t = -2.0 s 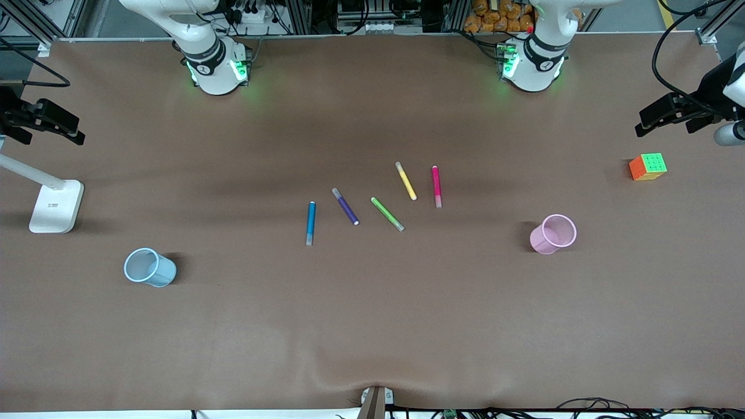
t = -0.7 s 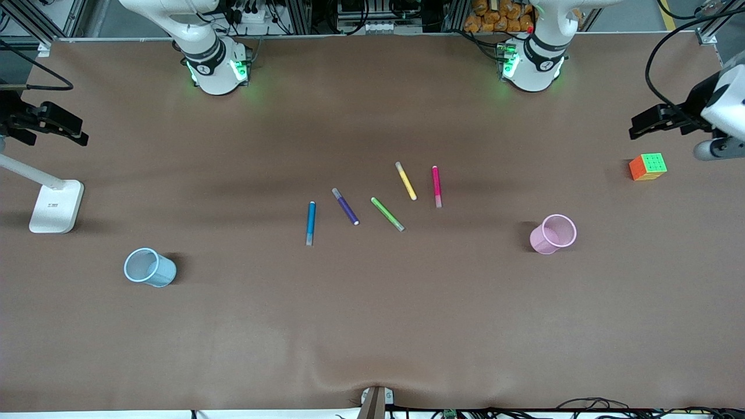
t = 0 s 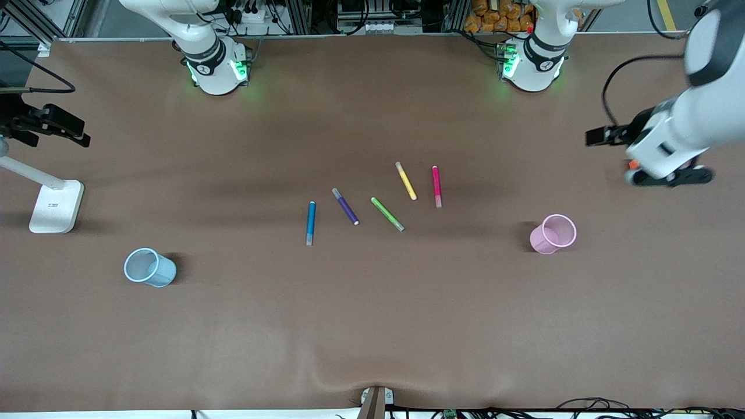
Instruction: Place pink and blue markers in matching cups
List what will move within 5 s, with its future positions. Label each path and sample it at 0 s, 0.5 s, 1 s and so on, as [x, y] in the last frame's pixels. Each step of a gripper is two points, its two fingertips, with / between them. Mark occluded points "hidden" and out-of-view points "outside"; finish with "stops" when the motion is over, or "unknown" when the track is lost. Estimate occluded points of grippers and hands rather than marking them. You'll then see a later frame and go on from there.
pink marker: [436, 186] [436, 186] [436, 186] [436, 186] [436, 186] [436, 186] [436, 186] [437, 187] [439, 190] [464, 194] [527, 201]
robot's left gripper: [589, 145]/[632, 142] [533, 170]/[572, 166] [489, 190]/[525, 187] [472, 189]/[505, 183] [465, 187]/[496, 180] [442, 192]/[472, 186] [429, 193]/[455, 188] [430, 197]/[450, 192] [437, 196]/[442, 195] [463, 206]/[468, 205] [537, 216]/[542, 214]
robot's right gripper: [39, 142]/[87, 143] [40, 143]/[88, 143] [63, 149]/[110, 147] [91, 161]/[135, 157] [152, 183]/[195, 174] [199, 194]/[240, 188] [245, 212]/[283, 207] [273, 225]/[307, 221] [291, 232]/[322, 227] stops

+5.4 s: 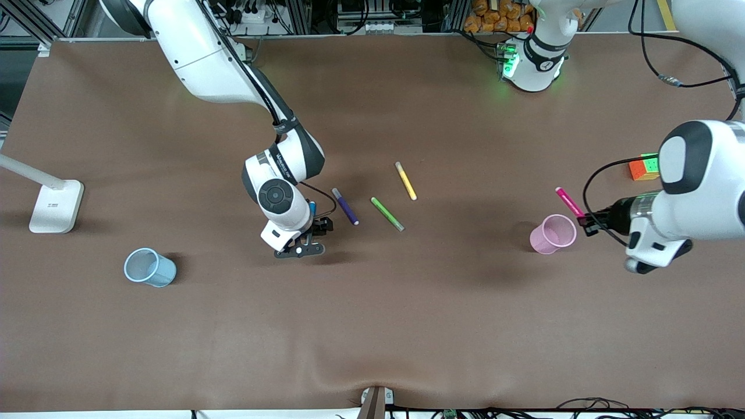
pink marker: [573, 206] [599, 220] [586, 233] [574, 238] [563, 239] [558, 238] stops
blue marker: [311, 223] [311, 223] [311, 223] [305, 226] [280, 232] [235, 236] [185, 234] [146, 234] [132, 238] [119, 241] [128, 252]
robot's left gripper: [581, 222]/[587, 219] [614, 233]/[618, 229] [602, 245]/[607, 240] [588, 251]/[592, 246] [577, 247]/[581, 242] [569, 255]/[585, 234] [575, 249]/[605, 225] [606, 214]/[646, 198] [636, 172]/[683, 162] [629, 154]/[676, 149] [631, 150]/[680, 148]
robot's right gripper: [293, 236]/[323, 232] [293, 235]/[323, 232] [297, 235]/[320, 233] [304, 236]/[310, 236] [279, 247]/[285, 245] [242, 252]/[248, 249] [186, 250]/[192, 246] [141, 242]/[146, 236] [127, 245]/[131, 238] [128, 251]/[132, 244] [130, 255]/[134, 249]

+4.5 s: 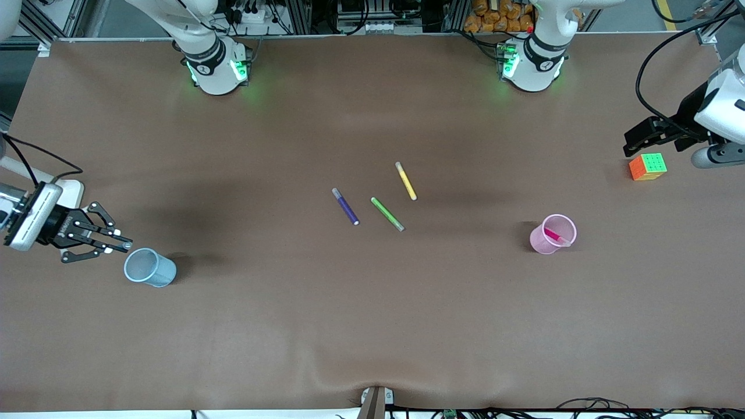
blue marker: [119, 241] [127, 251] [134, 260] [135, 266] [138, 268] [146, 267] stops
robot's right gripper: [128, 250]/[131, 243] [130, 255]/[133, 249] [132, 263]/[136, 256] [135, 267]/[138, 260] [133, 268]/[137, 262] [124, 279]/[138, 253] [111, 298]/[131, 260] [99, 291]/[122, 251] [77, 273]/[109, 235] [55, 248]/[92, 216] [54, 207]/[97, 189]

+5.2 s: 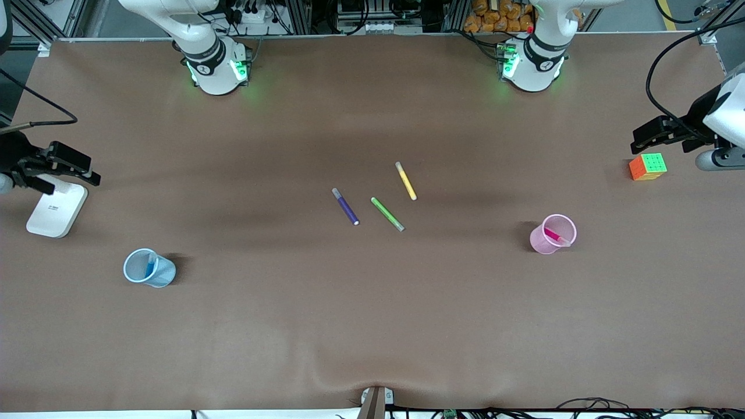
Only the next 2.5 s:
robot's right gripper: [55, 191]/[97, 182] [42, 160]/[87, 161] [42, 149]/[89, 150] stops

